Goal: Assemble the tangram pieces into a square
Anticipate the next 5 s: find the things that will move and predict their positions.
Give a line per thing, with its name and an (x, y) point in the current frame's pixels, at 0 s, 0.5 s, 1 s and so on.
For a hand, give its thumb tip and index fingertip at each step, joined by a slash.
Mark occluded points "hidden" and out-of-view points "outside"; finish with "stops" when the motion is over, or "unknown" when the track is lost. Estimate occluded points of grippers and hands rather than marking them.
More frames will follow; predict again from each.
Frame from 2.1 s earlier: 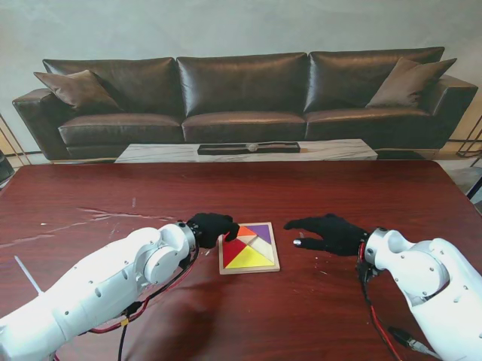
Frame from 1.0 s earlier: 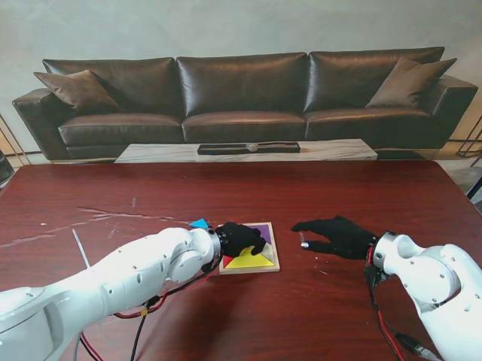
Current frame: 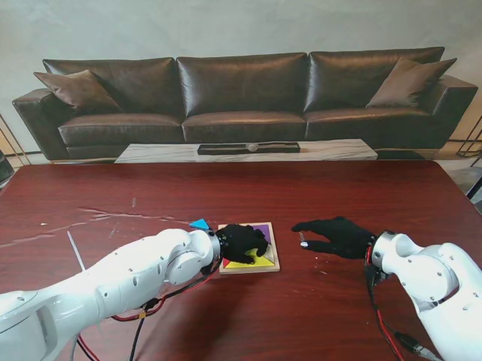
green square tangram piece: (249, 252) (244, 251) (243, 250) (247, 251) (256, 252) (263, 254) (263, 254) (262, 252) stops
left robot hand: (253, 262)/(259, 255) (253, 253)/(262, 243) (237, 253)/(248, 243) (240, 251)/(250, 244) (252, 253)/(263, 248) (260, 253)/(270, 249) (261, 253)/(270, 248) (262, 253)/(270, 246) (261, 256)/(269, 247) (264, 256)/(270, 244) (260, 260)/(266, 241)

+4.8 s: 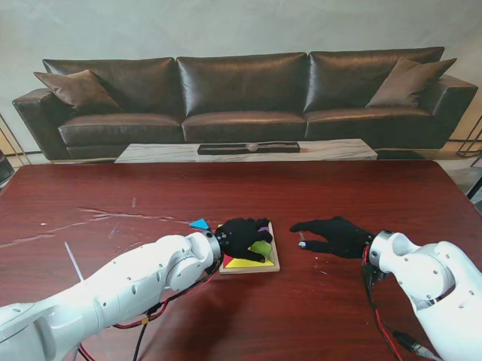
left robot hand: (264, 260)/(269, 241) (255, 259)/(262, 241) (249, 259)/(257, 240) (248, 257)/(255, 238) (252, 255)/(256, 240) (256, 262)/(260, 250) (257, 265)/(261, 255) (256, 260)/(258, 253) (249, 257)/(251, 248) (250, 257)/(251, 247) (253, 256)/(253, 250)

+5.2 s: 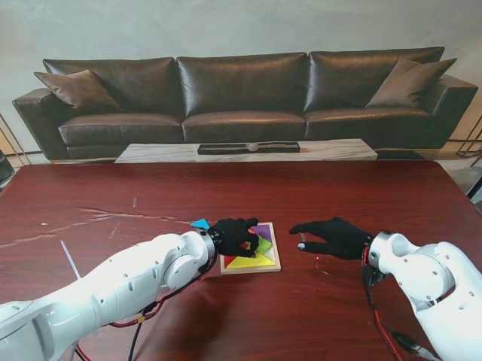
left robot hand: (254, 255)/(252, 250) (255, 251)/(261, 239) (258, 254)/(261, 247) (258, 259)/(263, 250) (260, 263)/(266, 255) (261, 264)/(267, 257) (250, 249)/(255, 240) (225, 232)/(232, 220) (203, 230)/(212, 215) (197, 229)/(207, 213) (201, 230)/(211, 216)

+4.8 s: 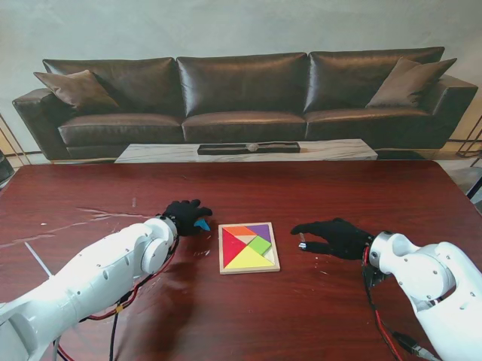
left robot hand: (200, 229)/(211, 214) (201, 231)/(211, 219) (202, 232)/(211, 221) (203, 232)/(211, 221) (203, 232)/(210, 221) (203, 231)/(209, 222) (203, 232)/(209, 222) (203, 232)/(209, 223) (203, 232)/(209, 222) (200, 233)/(206, 223) (200, 236)/(206, 226)

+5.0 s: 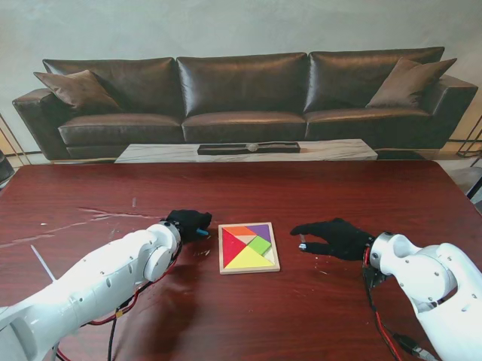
blue triangle tangram piece: (200, 231) (219, 235) (238, 239) (245, 244) (244, 245) (244, 245) (243, 246) (243, 247) (247, 247) (244, 249) (241, 250)
left robot hand: (200, 236)/(206, 226) (218, 240)/(225, 230) (236, 245)/(243, 234) (242, 250)/(250, 240) (242, 251)/(250, 241) (243, 247)/(251, 242) (240, 246)/(250, 246) (240, 247)/(251, 249) (245, 251)/(254, 248) (249, 249)/(251, 244) (247, 245)/(248, 241)

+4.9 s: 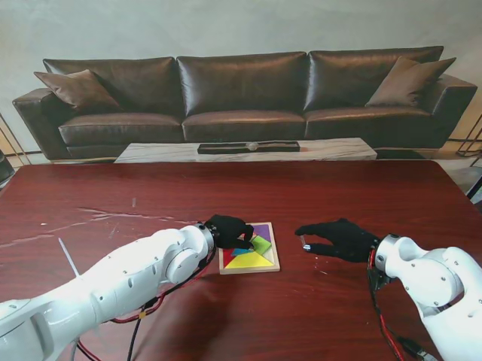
blue triangle tangram piece: (241, 250) (242, 249) (244, 251) (245, 252) (246, 253) (248, 254) (251, 254) (259, 254) (267, 255) stops
left robot hand: (251, 246)/(247, 241) (236, 241)/(252, 241) (236, 249)/(248, 243) (239, 253)/(253, 245) (243, 257)/(259, 247) (245, 258)/(258, 252) (248, 257)/(260, 255) (256, 256)/(267, 255) (264, 258)/(274, 255) (268, 259)/(275, 256) (269, 259)/(276, 254)

